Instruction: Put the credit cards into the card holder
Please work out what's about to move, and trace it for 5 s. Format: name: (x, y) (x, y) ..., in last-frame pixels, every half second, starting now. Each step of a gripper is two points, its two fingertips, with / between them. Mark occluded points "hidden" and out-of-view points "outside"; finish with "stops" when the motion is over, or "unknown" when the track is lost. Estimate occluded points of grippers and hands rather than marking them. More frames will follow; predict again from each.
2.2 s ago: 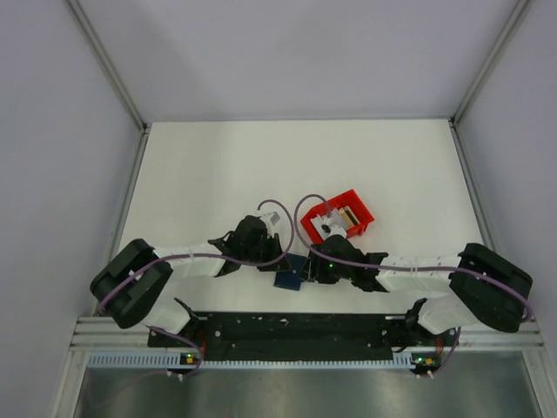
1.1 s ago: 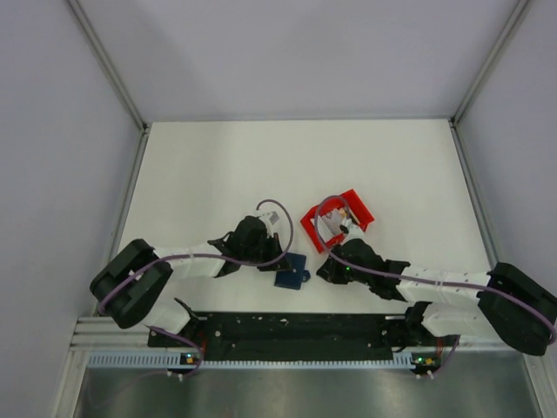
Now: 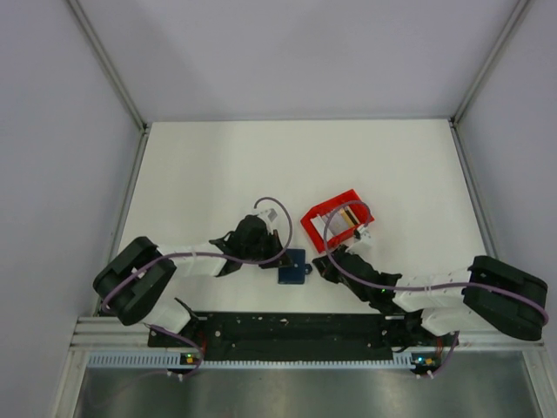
dark blue card holder: (292, 266) (292, 266) (292, 266) (292, 266) (292, 266) (292, 266) (286, 265) (280, 266) (275, 267) stops
robot's left gripper: (291, 263)/(291, 263) (291, 262)/(291, 262) (291, 262)/(291, 262) (290, 262)/(290, 262) (290, 262)/(290, 262) (290, 262)/(290, 262) (283, 260)/(285, 260) (268, 266)/(273, 265) stops
robot's right gripper: (314, 259)/(314, 259) (311, 265)/(316, 268) (304, 271)/(308, 275) (312, 267)/(312, 267) (312, 264)/(312, 264) (305, 263)/(305, 263) (299, 245)/(300, 246) (307, 269)/(307, 269) (293, 268)/(293, 268) (289, 270)/(289, 270) (288, 266)/(288, 266)

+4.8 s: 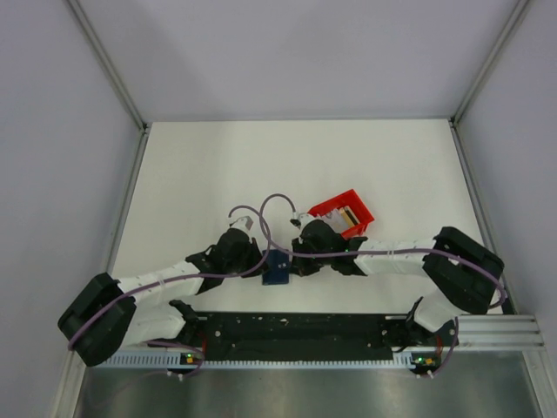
robot's right gripper: (289, 270)/(289, 270) (290, 266)/(290, 266) (294, 262)/(294, 262) (295, 266)/(295, 266) (290, 271)/(290, 271) (290, 259)/(290, 259) (286, 264)/(286, 264) (283, 264)/(283, 264) (280, 264)/(280, 264) (282, 258)/(282, 258) (282, 253)/(284, 253)

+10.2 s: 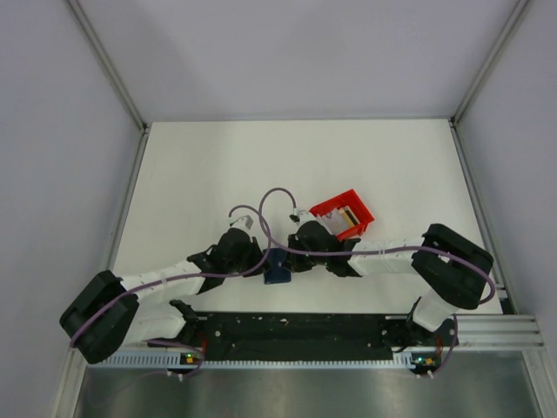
robot's left gripper: (270, 266)/(271, 266) (270, 265)/(270, 265) (269, 265)/(270, 265) (270, 265)/(270, 265) (272, 264)/(272, 264) (270, 264)/(270, 264) (257, 264)/(263, 263) (253, 261)/(255, 260) stops
robot's right gripper: (283, 264)/(283, 264) (282, 262)/(282, 262) (279, 259)/(279, 259) (275, 257)/(275, 257) (274, 257)/(274, 257) (279, 254)/(279, 254) (280, 248)/(280, 248) (272, 249)/(272, 249) (270, 253)/(270, 253) (270, 251)/(270, 251) (271, 248)/(271, 248)

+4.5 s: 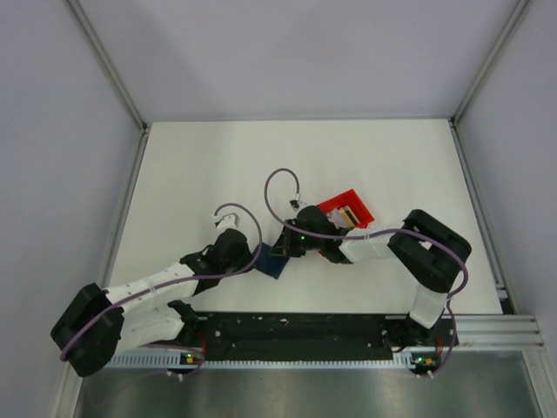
robot's left gripper: (253, 260)/(255, 260) (253, 260)/(255, 260) (253, 260)/(255, 260) (254, 260)/(256, 260) (255, 260)/(261, 258) (259, 261)/(269, 258) (262, 258)/(270, 255) (265, 255)/(269, 254) stops

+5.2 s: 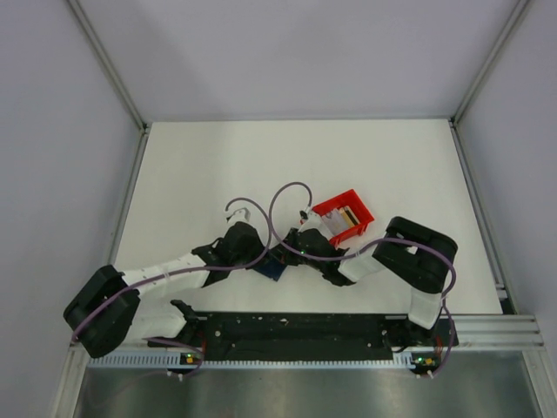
dark blue card holder: (272, 262) (271, 263) (270, 264) (266, 270) (265, 273) (266, 272) (271, 269) (275, 267) stops
robot's left gripper: (267, 257)/(270, 255) (266, 257)/(272, 255) (268, 256)/(268, 256) (259, 254)/(265, 252) (244, 273)/(253, 271) (246, 279)/(259, 274) (256, 267)/(267, 263) (263, 260)/(269, 259) stops
robot's right gripper: (271, 252)/(271, 252) (271, 252)/(271, 252) (270, 254)/(270, 254) (269, 260)/(270, 260) (281, 249)/(284, 248) (279, 266)/(283, 265) (281, 272)/(285, 271) (288, 263)/(290, 262) (284, 262)/(284, 262) stops

